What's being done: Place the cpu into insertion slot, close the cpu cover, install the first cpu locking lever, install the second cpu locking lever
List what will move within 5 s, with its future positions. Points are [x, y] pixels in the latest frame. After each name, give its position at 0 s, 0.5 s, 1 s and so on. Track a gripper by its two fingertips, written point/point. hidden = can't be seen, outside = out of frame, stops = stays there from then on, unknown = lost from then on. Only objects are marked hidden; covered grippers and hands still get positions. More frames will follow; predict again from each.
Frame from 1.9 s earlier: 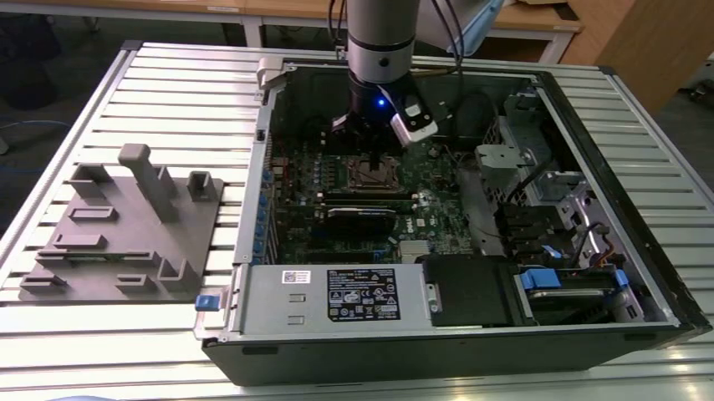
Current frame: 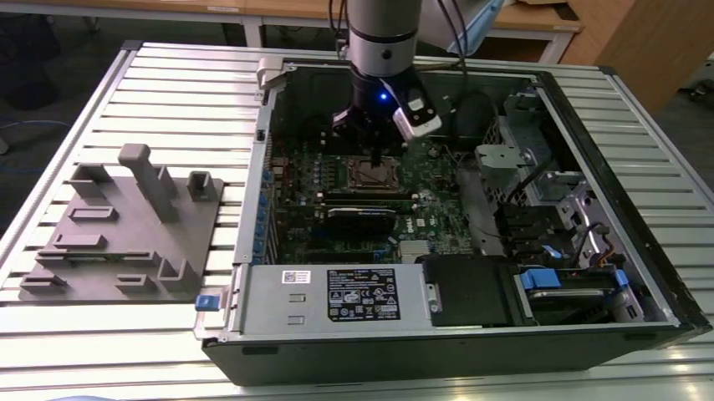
gripper: [375, 165]/[375, 165] [375, 169]/[375, 169] [376, 174]/[376, 174] [376, 178]/[376, 178] [376, 178]/[376, 178] [370, 179]/[370, 179] [370, 179]/[369, 179] [368, 180]/[368, 180] [365, 182]/[365, 182] stops

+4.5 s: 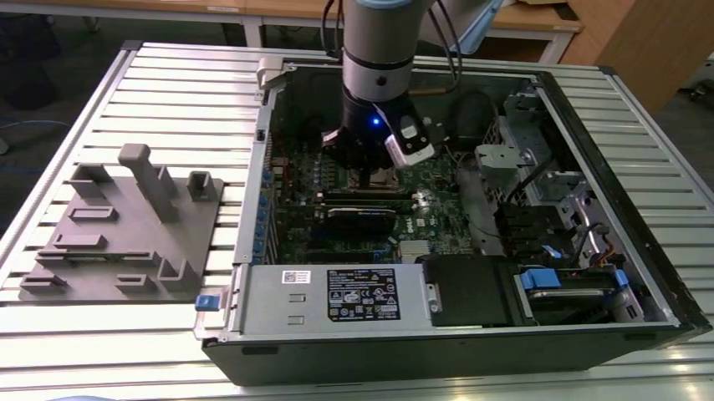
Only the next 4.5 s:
gripper: [363, 184]/[363, 184] [362, 186]/[362, 186] [360, 187]/[360, 187] [357, 187]/[356, 187] [354, 189]/[354, 189] [354, 189]/[353, 189] stops

